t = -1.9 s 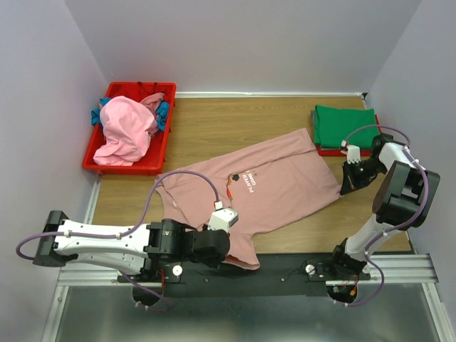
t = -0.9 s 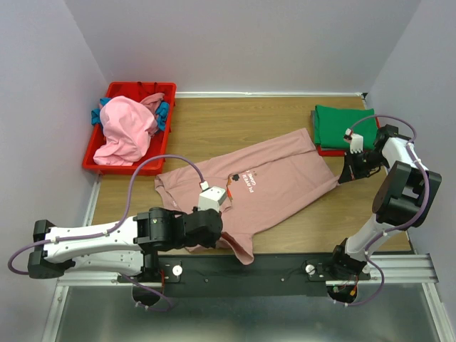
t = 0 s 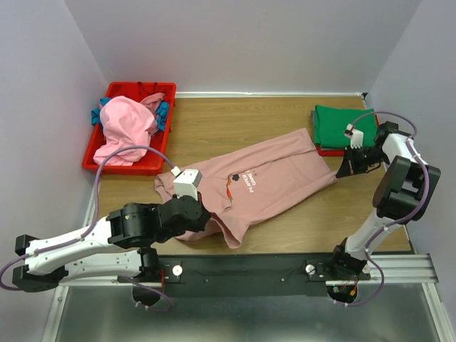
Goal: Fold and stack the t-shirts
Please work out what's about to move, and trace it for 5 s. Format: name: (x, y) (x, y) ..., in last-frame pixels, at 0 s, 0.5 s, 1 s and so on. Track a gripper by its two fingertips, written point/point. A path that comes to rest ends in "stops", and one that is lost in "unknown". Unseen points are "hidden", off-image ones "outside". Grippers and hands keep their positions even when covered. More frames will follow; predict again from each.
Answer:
robot's left gripper: (209, 214)/(209, 214) (205, 212)/(205, 212) (201, 196)/(201, 196) (196, 186)/(196, 186) (192, 184)/(192, 184) (190, 183)/(190, 183) (187, 181)/(187, 181) (187, 178)/(187, 178) (187, 169)/(187, 169) (187, 164)/(187, 164) (187, 163)/(187, 163)
robot's right gripper: (337, 176)/(337, 176) (335, 176)/(335, 176) (334, 176)/(334, 176) (334, 174)/(334, 174) (332, 170)/(332, 170) (328, 166)/(328, 166) (327, 164)/(327, 164) stops

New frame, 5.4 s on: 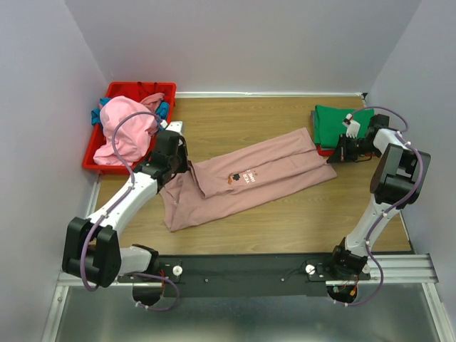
robot's left gripper: (186, 162)/(186, 162) (186, 162)/(188, 162) (178, 151)/(191, 150) (154, 142)/(177, 143) (143, 144)/(167, 143) (140, 144)/(165, 142) (133, 144)/(159, 142) (121, 147)/(147, 142) stops
robot's right gripper: (328, 161)/(328, 161) (326, 160)/(330, 161) (314, 160)/(319, 157) (259, 186)/(258, 177) (231, 194)/(229, 184) (226, 197)/(225, 187) (213, 189)/(213, 178) (207, 198)/(206, 187) (206, 191)/(206, 191) (212, 178)/(212, 178) (217, 173)/(217, 172)

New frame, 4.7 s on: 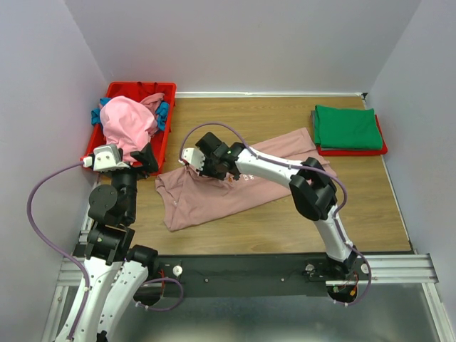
dusty pink printed t-shirt: (244, 180) (244, 180) (244, 180) (244, 180) (244, 180) (244, 180) (244, 180) (246, 169) (247, 147) (248, 138) (248, 138)
robot's right gripper: (215, 175)/(215, 174) (219, 170)/(219, 170) (223, 170)/(225, 165) (240, 151)/(250, 139) (208, 151)/(212, 139) (201, 167)/(205, 157) (202, 170)/(203, 169) (218, 156)/(218, 156) (237, 118)/(237, 118) (237, 108)/(252, 104) (273, 159)/(285, 138)

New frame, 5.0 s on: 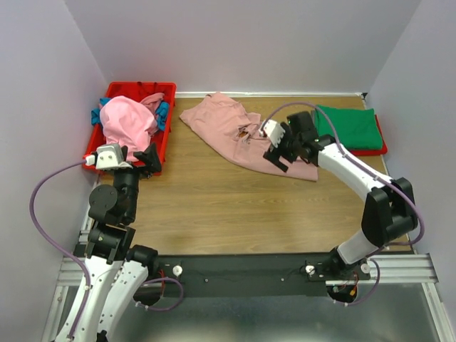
dusty pink printed t-shirt: (248, 138) (248, 138) (248, 138) (247, 138) (246, 140) (248, 149) (254, 169) stops
robot's left gripper: (127, 145)/(153, 142) (130, 145)/(155, 143) (130, 144)/(155, 143) (130, 144)/(155, 143) (130, 144)/(155, 143) (130, 144)/(155, 143) (129, 144)/(155, 143) (186, 145)/(203, 156) (264, 222)/(273, 235) (295, 235)/(302, 246) (287, 235)/(294, 243)
robot's right gripper: (276, 165)/(287, 145) (292, 183)/(301, 167) (294, 175)/(296, 172) (289, 174)/(289, 174) (267, 174)/(267, 174) (264, 198)/(264, 198) (275, 227)/(274, 221) (304, 180)/(312, 167) (318, 184)/(328, 176) stops

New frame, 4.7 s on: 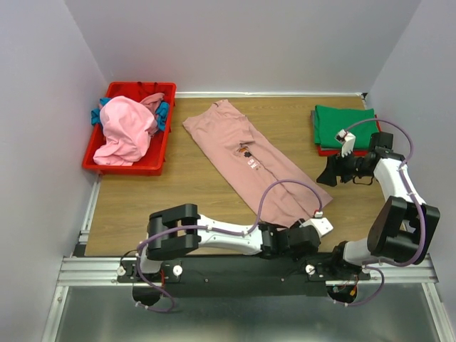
dusty pink printed t-shirt: (254, 169) (254, 168) (254, 167) (254, 166) (249, 165) (248, 166) (247, 167) (245, 163) (242, 155) (239, 151) (238, 149)
robot's left gripper: (296, 238)/(302, 248) (285, 236)/(291, 243) (287, 236)/(288, 237) (277, 233)/(277, 233) (260, 241)/(260, 241) (261, 244)/(261, 244) (260, 246)/(260, 246) (253, 230)/(253, 230) (245, 188)/(245, 188) (229, 169)/(229, 169) (224, 161)/(224, 161)
robot's right gripper: (317, 180)/(329, 173) (317, 180)/(329, 174) (317, 181)/(328, 175) (315, 192)/(323, 182) (314, 222)/(313, 200) (309, 227)/(304, 209) (305, 217)/(305, 216) (299, 198)/(299, 198) (279, 157)/(279, 157) (263, 144)/(263, 144) (260, 141)/(260, 141)

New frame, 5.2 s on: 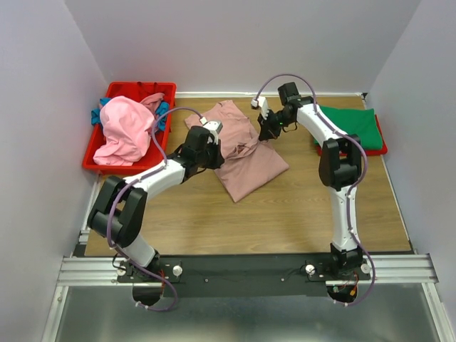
dusty pink printed t-shirt: (238, 149) (237, 147) (238, 145) (238, 145) (238, 150) (249, 160) stops
robot's left gripper: (223, 160)/(223, 160) (220, 155)/(220, 155) (196, 133)/(210, 133) (207, 149)/(221, 152) (223, 182)/(235, 189) (240, 215)/(250, 227) (255, 191)/(263, 209) (238, 206)/(239, 222) (240, 203)/(242, 215) (238, 209)/(238, 210) (241, 211)/(241, 211)
robot's right gripper: (259, 139)/(259, 139) (257, 136)/(257, 136) (250, 112)/(261, 105) (272, 149)/(285, 146) (277, 170)/(277, 170) (289, 192)/(292, 191) (302, 198)/(307, 178) (296, 205)/(293, 183) (296, 206)/(292, 183) (291, 206)/(287, 189) (290, 198)/(290, 198)

